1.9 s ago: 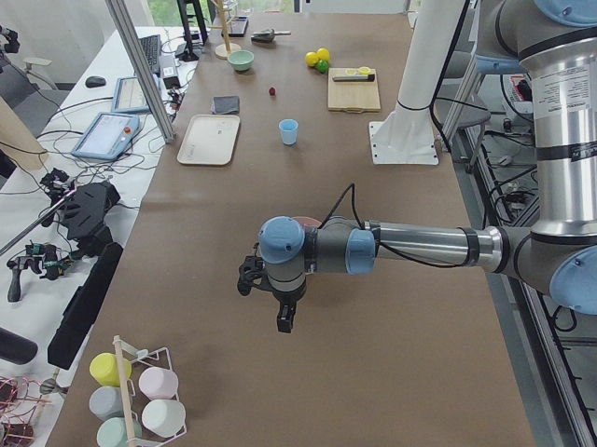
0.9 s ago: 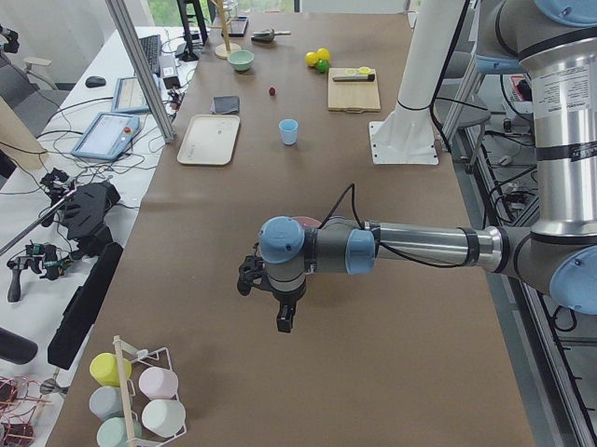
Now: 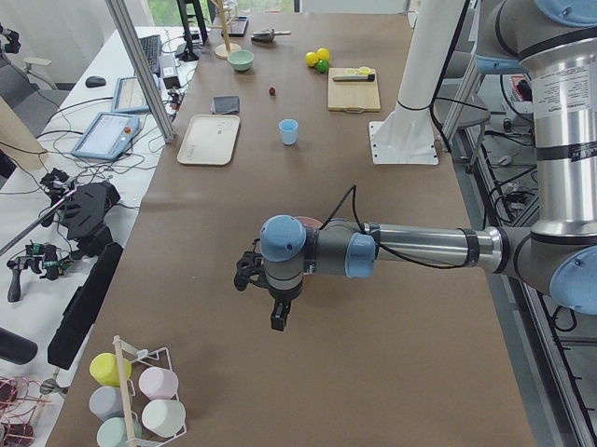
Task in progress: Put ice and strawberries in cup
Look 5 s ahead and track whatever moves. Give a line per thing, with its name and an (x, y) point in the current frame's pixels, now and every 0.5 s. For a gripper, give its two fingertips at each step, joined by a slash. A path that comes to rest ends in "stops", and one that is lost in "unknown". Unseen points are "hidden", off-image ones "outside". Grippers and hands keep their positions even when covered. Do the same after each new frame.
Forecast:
robot's left gripper: (282, 324)/(291, 291) (255, 303)/(271, 274) (252, 277)/(265, 249) (276, 256)/(283, 231) (294, 257)/(300, 234) (301, 259)/(308, 237) (302, 260)/(310, 239) (301, 260)/(309, 243) (301, 260)/(308, 245) (303, 257)/(307, 249) (303, 254)/(306, 248)

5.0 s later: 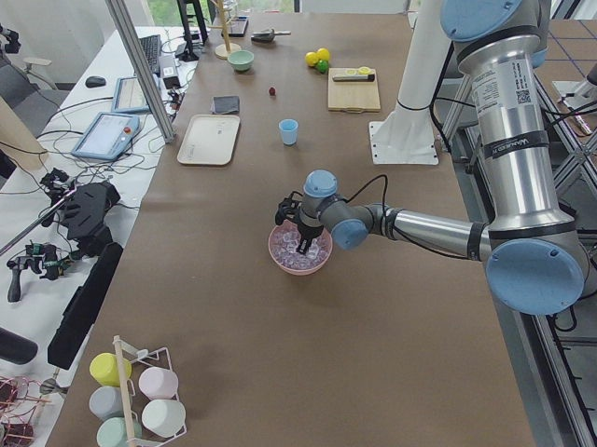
clear ice cube: (301, 252) (293, 245) (284, 237) (274, 210) (269, 173) (281, 144) (289, 125) (289, 123) (289, 123) (289, 123) hidden
robot's left gripper: (303, 254)/(306, 248) (302, 249)/(304, 243) (289, 238)/(292, 232) (267, 205)/(269, 198) (268, 164)/(268, 157) (280, 137)/(279, 131) (285, 126)/(284, 120) stops

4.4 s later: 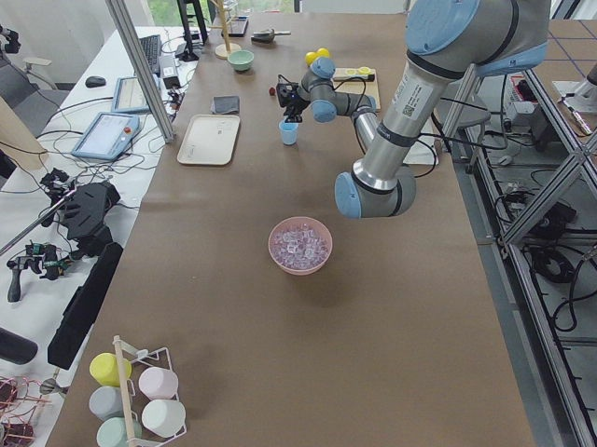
robot's left gripper: (287, 123)/(286, 118) (285, 123)/(284, 117) (285, 125)/(284, 119) (288, 128)/(285, 111) (289, 135)/(290, 117) (277, 167)/(283, 149) (269, 208)/(280, 190) (275, 248)/(288, 229) (283, 257)/(293, 236) (296, 260)/(305, 238) (300, 261)/(309, 240)

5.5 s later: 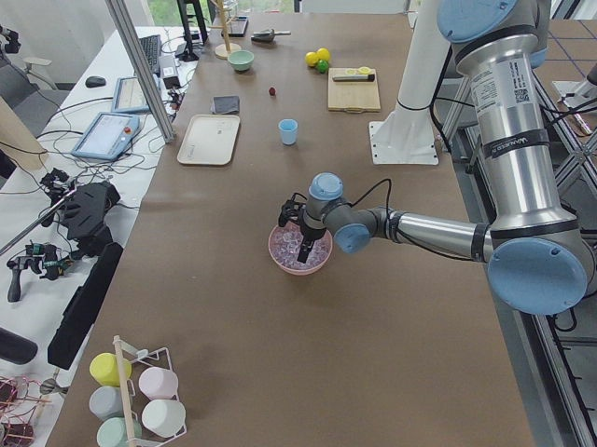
clear ice cube: (305, 258) (305, 258) (305, 258) (304, 253) (303, 248) (297, 229) (285, 192) (272, 155) (280, 134) (283, 128) (285, 122)
robot's left gripper: (301, 261)/(310, 240) (303, 261)/(311, 241) (305, 260)/(312, 244) (305, 256)/(310, 245) (303, 249)/(308, 238) (294, 229)/(299, 217) (279, 196)/(283, 184) (271, 154)/(273, 142) (277, 132)/(278, 120) (279, 123)/(280, 112) (281, 120)/(282, 109)

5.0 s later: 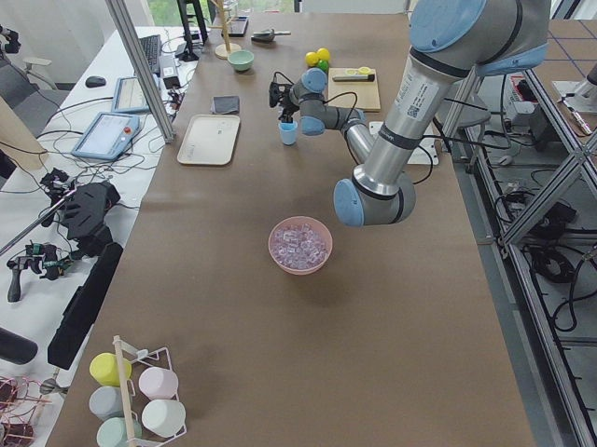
robot's left gripper: (281, 120)/(281, 109) (285, 120)/(285, 109) (286, 122)/(286, 112) (287, 128)/(288, 108) (288, 129)/(289, 108) (274, 166)/(281, 147) (260, 227)/(275, 206) (268, 278)/(284, 253) (271, 292)/(288, 266) stops
robot's right gripper: (299, 1)/outside (299, 1)/outside (299, 1)/outside (299, 1)/outside (298, 1)/outside (296, 0)/outside (290, 6)/outside (273, 34)/(274, 26) (267, 70)/(267, 60) (271, 85)/(269, 74) (272, 92)/(270, 82)

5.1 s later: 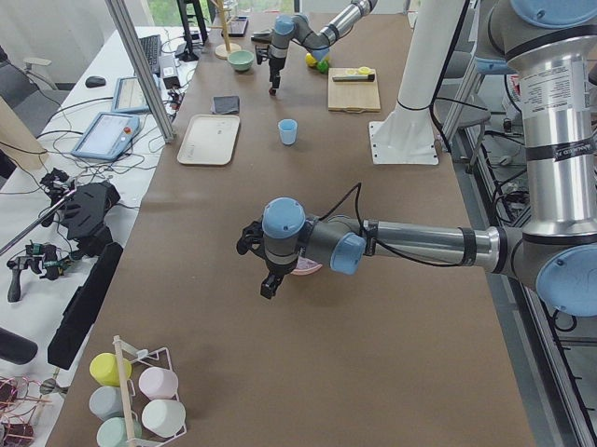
red strawberry: (272, 91) (272, 91) (272, 91) (267, 92) (266, 96) (279, 110) hidden hidden hidden hidden hidden
robot's left gripper: (273, 294)/(290, 268) (274, 295)/(291, 269) (274, 295)/(291, 269) (274, 295)/(291, 268) (275, 295)/(291, 268) (274, 293)/(291, 267) (274, 293)/(291, 267) (274, 294)/(291, 268) (276, 296)/(292, 270) (285, 308)/(299, 279) (293, 329)/(308, 298)
robot's right gripper: (272, 93)/(270, 82) (271, 96)/(271, 86) (272, 96)/(271, 88) (267, 93)/(267, 89) (263, 96)/(264, 93) (276, 111)/(277, 108) (286, 122)/(287, 119) (288, 125)/(289, 118) (287, 123)/(289, 111) (275, 104)/(277, 93) (269, 77)/(269, 68)

